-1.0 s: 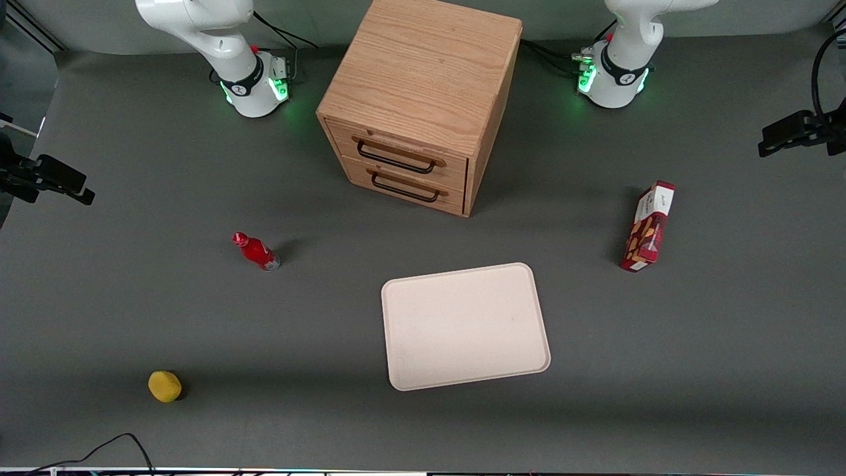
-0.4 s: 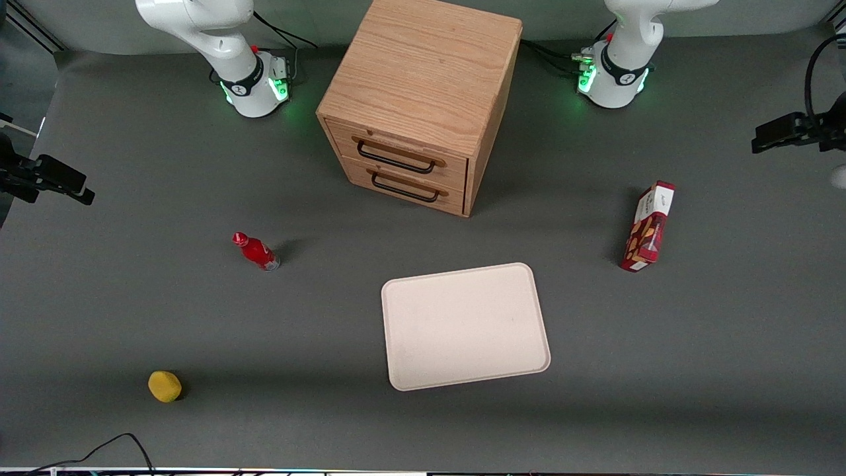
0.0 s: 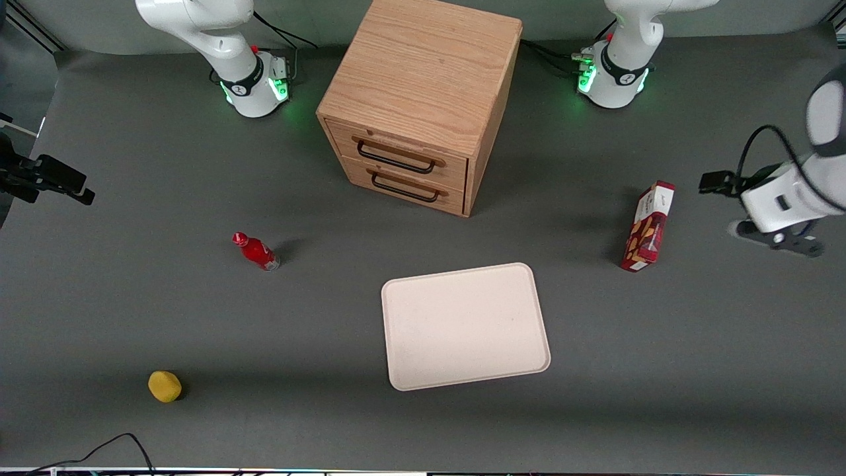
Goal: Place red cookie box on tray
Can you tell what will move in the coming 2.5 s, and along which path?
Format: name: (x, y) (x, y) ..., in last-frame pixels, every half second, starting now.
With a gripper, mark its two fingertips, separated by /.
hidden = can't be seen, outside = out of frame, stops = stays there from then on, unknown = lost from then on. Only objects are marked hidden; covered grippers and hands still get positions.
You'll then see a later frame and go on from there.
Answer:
red cookie box: (648, 227) (648, 227) (658, 230) (664, 230) (623, 255) (548, 303)
right gripper: (699, 189)/(702, 176) (643, 214)/(648, 200) (650, 222)/(655, 209) (657, 225)/(662, 212) (615, 251)/(621, 239) (534, 300)/(544, 290)

